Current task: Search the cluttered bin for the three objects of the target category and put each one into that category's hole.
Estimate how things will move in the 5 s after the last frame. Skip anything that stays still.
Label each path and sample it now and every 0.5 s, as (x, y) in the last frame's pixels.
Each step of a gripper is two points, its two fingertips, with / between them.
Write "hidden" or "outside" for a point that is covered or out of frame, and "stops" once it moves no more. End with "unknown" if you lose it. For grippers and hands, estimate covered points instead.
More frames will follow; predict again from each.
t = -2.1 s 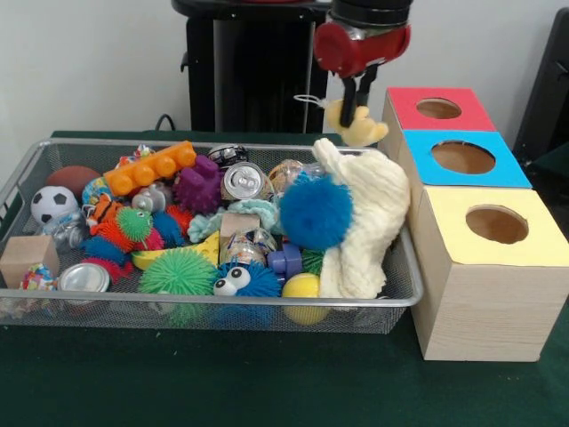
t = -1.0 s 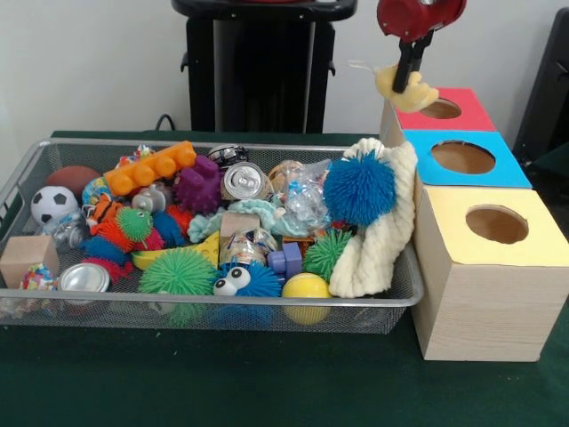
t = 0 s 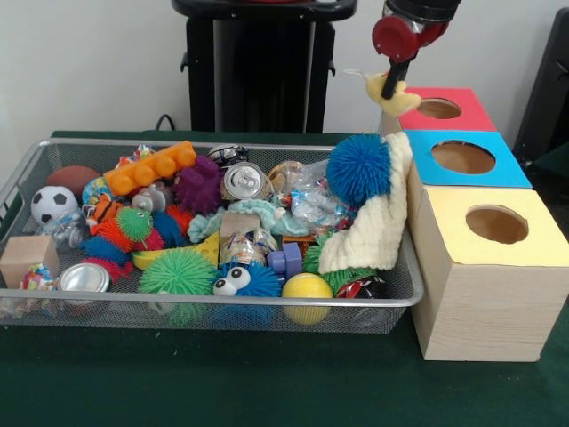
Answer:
yellow plush toy: (392, 95) (401, 101) (412, 99) (417, 96) (423, 98) (426, 101) (432, 105) (436, 110) hidden hidden hidden
blue spiky ball with eyes: (361, 170) (360, 164) (358, 156) (357, 151) (357, 146) (357, 144) (358, 143) (361, 142) (352, 152) stops
gripper: (389, 95)/(389, 95) (394, 106)/(394, 106) (409, 103)/(409, 103) (411, 99)/(411, 99) (419, 101)/(418, 101) (423, 105)/(423, 105) (433, 116)/(433, 117) (440, 139)/(438, 142) (435, 137)/(429, 145) (433, 141)/(433, 141) (434, 127)/(434, 127)

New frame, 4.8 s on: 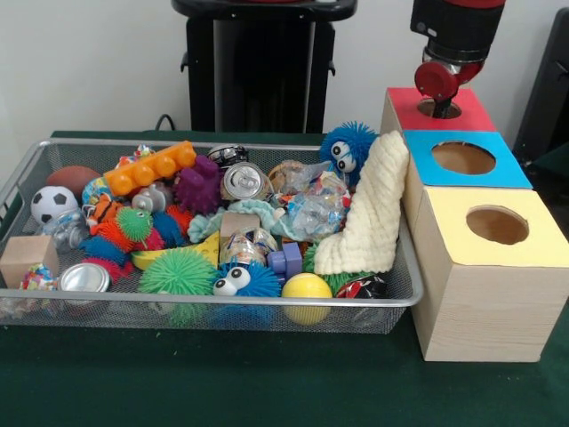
gripper: (433, 134)/(433, 134) (439, 117)/(439, 117) (446, 106)/(446, 106) (417, 104)/(417, 104) (332, 120)/(332, 120) (235, 132)/(235, 132) (177, 164)/(177, 164) (113, 198)/(113, 198) (67, 211)/(67, 211) (66, 217)/(66, 217) (89, 200)/(52, 217)

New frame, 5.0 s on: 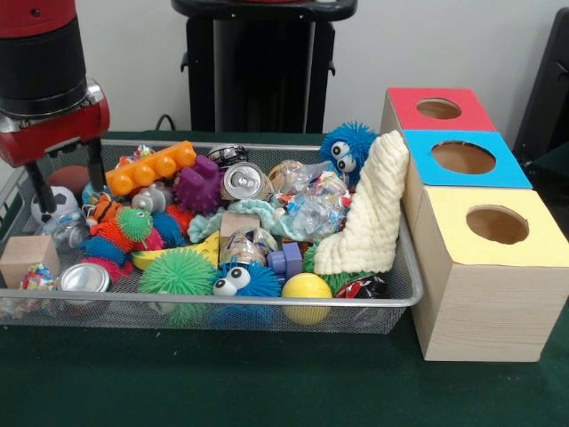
orange striped plush tiger: (105, 213) (105, 213) (105, 213) (105, 213) (105, 213) (105, 213) (107, 214) (110, 216) (110, 218) (114, 219) (125, 215)
gripper: (89, 205)/(54, 220) (70, 171)/(39, 189) (63, 174)/(35, 195) (73, 184)/(48, 205) (81, 181)/(61, 204) (90, 179)/(74, 203) (107, 192)/(94, 216) (110, 204)/(96, 228) (109, 210)/(96, 234) (104, 222)/(103, 224) (108, 220)/(108, 220)

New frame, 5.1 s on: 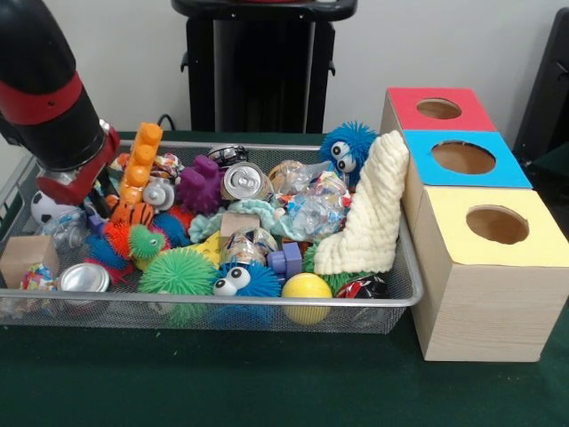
orange striped plush tiger: (128, 214) (123, 180) (161, 132) (272, 105) (397, 94) (441, 93) (431, 98) (425, 96) (421, 80) (415, 83) (432, 97)
gripper: (109, 216)/(109, 216) (102, 176)/(102, 176) (128, 132)/(128, 132) (236, 101)/(236, 101) (374, 89)/(374, 90) (440, 85)/(440, 85) (422, 90)/(422, 91) (407, 94)/(407, 94) (409, 76)/(409, 76) (399, 73)/(399, 73) (413, 92)/(413, 93)

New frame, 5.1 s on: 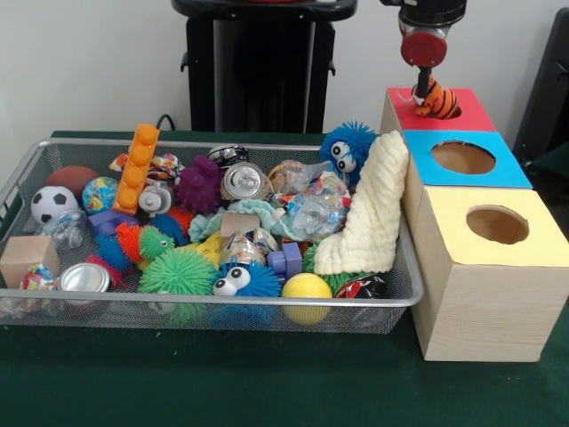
orange striped plush tiger: (437, 100) (440, 101) (439, 102) (437, 101) (426, 102) (423, 103) (423, 103) (425, 104) (426, 105) (433, 108) (438, 110)
gripper: (417, 94)/(417, 94) (427, 95)/(426, 95) (422, 97)/(422, 97) (418, 97)/(418, 97) (405, 98)/(405, 98) (403, 101)/(403, 101) (403, 100)/(403, 100) (404, 101)/(404, 101) (406, 104)/(406, 104) (413, 106)/(413, 106) (443, 118)/(439, 120)

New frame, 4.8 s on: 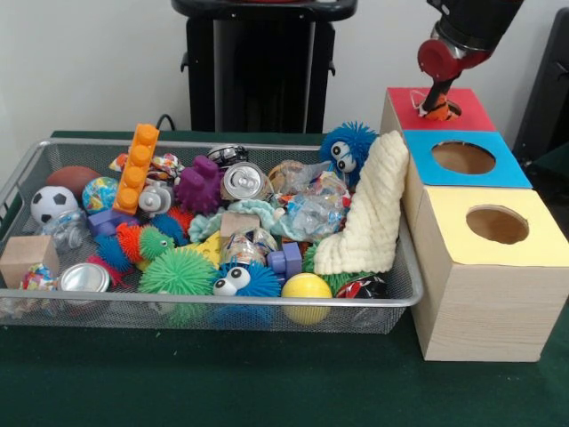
gripper: (424, 109)/(424, 109) (447, 117)/(434, 126) (441, 117)/(428, 126) (437, 121)/(436, 122) (446, 114)/(446, 114) (445, 98)/(445, 98) (388, 114)/(388, 114) (336, 149)/(336, 149) (312, 164)/(312, 164) (251, 157)/(251, 157) (224, 150)/(224, 150)

